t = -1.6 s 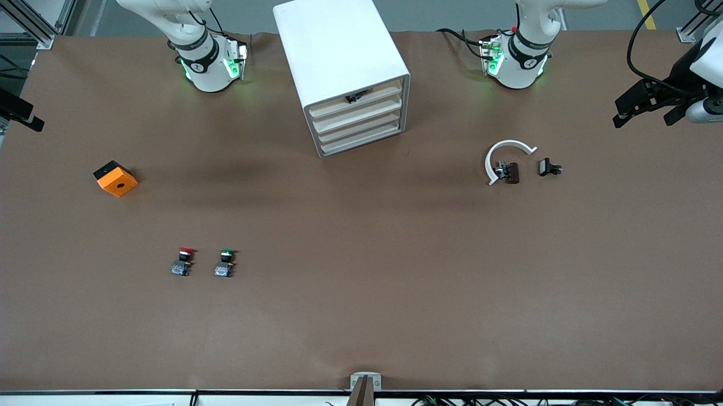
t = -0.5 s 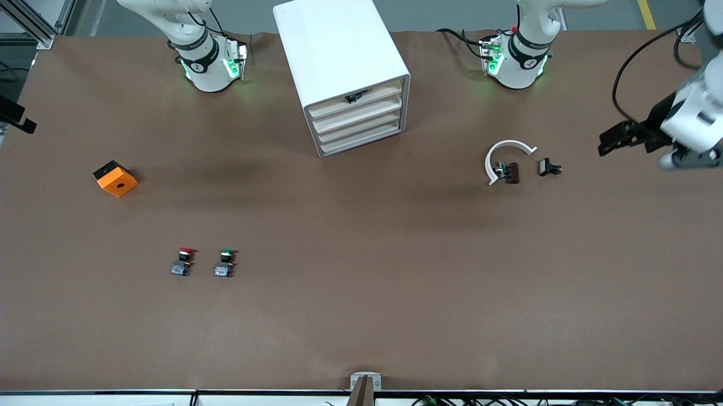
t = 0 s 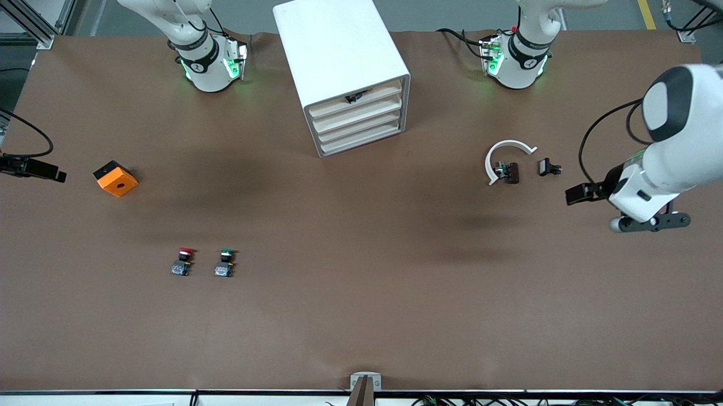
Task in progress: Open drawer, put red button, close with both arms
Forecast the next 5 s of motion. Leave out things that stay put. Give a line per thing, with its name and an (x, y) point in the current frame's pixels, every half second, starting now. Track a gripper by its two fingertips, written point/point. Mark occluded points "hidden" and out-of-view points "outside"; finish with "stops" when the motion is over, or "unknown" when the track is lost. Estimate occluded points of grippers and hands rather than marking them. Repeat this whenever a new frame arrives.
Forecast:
red push button: (183, 262) (183, 262) (183, 262) (183, 262) (183, 262) (183, 262) (166, 255) (140, 246) (107, 218) (71, 181) (67, 166)
robot's left gripper: (569, 201)/(607, 198) (515, 219)/(548, 207) (459, 221)/(483, 198) (428, 201)/(440, 171) (414, 165)/(418, 139) (392, 137)/(394, 119) (379, 130)/(381, 118) (370, 121)/(371, 109) (369, 120)/(369, 111) (365, 111)/(365, 108) (370, 119)/(370, 116)
robot's right gripper: (24, 172)/(63, 177) (51, 216)/(88, 223) (125, 256)/(157, 262) (148, 269)/(178, 275) (158, 269)/(186, 276) (164, 267)/(190, 273) (173, 268)/(185, 271) (145, 261)/(158, 264) (84, 221)/(99, 224) (34, 178)/(51, 181) (61, 182)/(78, 186)

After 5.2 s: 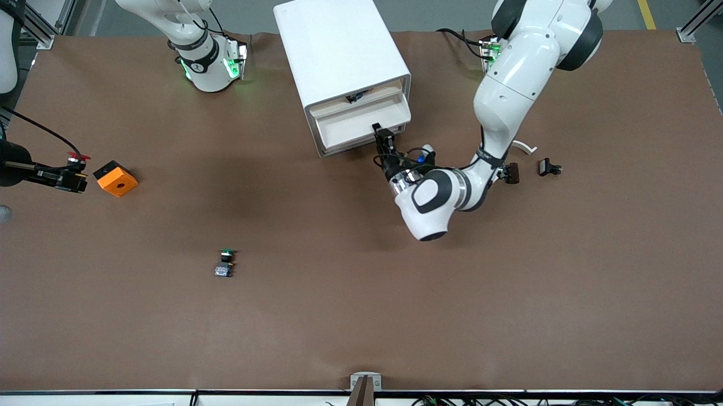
red push button: (75, 167) (139, 169) (237, 150) (319, 137) (362, 137) (376, 134) (381, 135) (383, 136) (378, 141) stops
white cabinet drawer: (358, 111) (368, 131) stops
robot's left gripper: (374, 127)/(374, 124) (386, 150)/(386, 147) (392, 162)/(393, 151) (407, 182)/(412, 159) (426, 207)/(443, 181) (438, 255)/(456, 230) (436, 266)/(461, 247) (421, 268)/(448, 250) (415, 265)/(442, 248) (401, 254)/(430, 238) (388, 227)/(419, 215)
robot's right gripper: (67, 182)/(84, 186) (130, 178)/(145, 186) (228, 158)/(242, 168) (307, 147)/(319, 158) (345, 138)/(356, 148) (358, 129)/(368, 139) (365, 133)/(374, 143) (368, 135)/(378, 145) (364, 127)/(384, 146) (349, 143)/(375, 163) (277, 181)/(311, 197)

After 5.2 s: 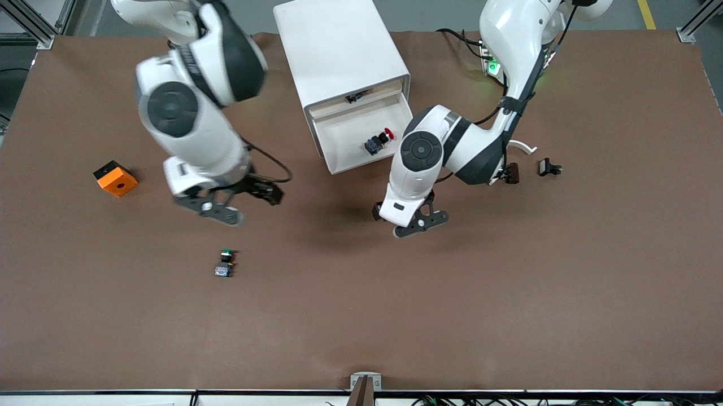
white cabinet drawer: (366, 131) (366, 131) (366, 131) (361, 120) (354, 101) stops
robot's left gripper: (384, 217)/(414, 206) (367, 198)/(398, 190) (349, 176)/(380, 171) (341, 164)/(372, 159) (332, 145)/(361, 141) (326, 137)/(354, 130) (324, 133)/(352, 124) (337, 165)/(367, 159) (406, 219)/(440, 210) (515, 221)/(557, 212) (572, 201)/(616, 197)
robot's right gripper: (235, 188)/(271, 201) (110, 187)/(151, 191) (36, 184)/(78, 185) (24, 181)/(66, 182) (15, 179)/(59, 180) outside/(43, 172) outside/(31, 162) outside/(22, 152) outside/(28, 139) (12, 128)/(58, 128) (22, 122)/(67, 122)

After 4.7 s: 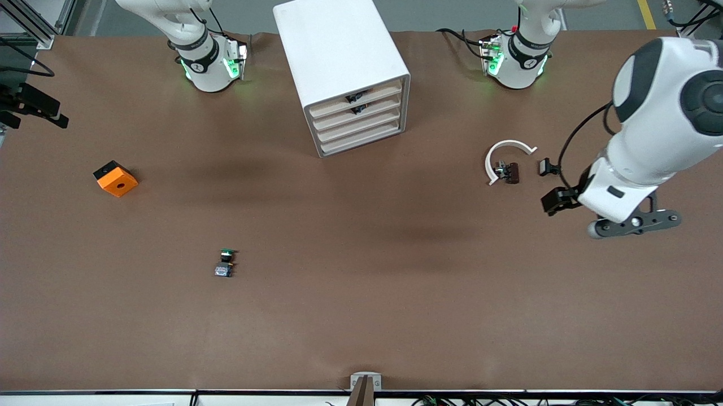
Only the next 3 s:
robot's left gripper: (550, 212)/(593, 205) (598, 190)/(643, 187) (609, 171)/(655, 168) (617, 161)/(663, 158) (635, 146)/(684, 142) (634, 136)/(683, 132) (631, 136)/(680, 134)
robot's right gripper: (21, 125)/(66, 124) (21, 122)/(66, 121) (17, 123)/(63, 122) (15, 123)/(62, 122) (13, 123)/(60, 122) (6, 122)/(55, 121) (7, 121)/(55, 120)

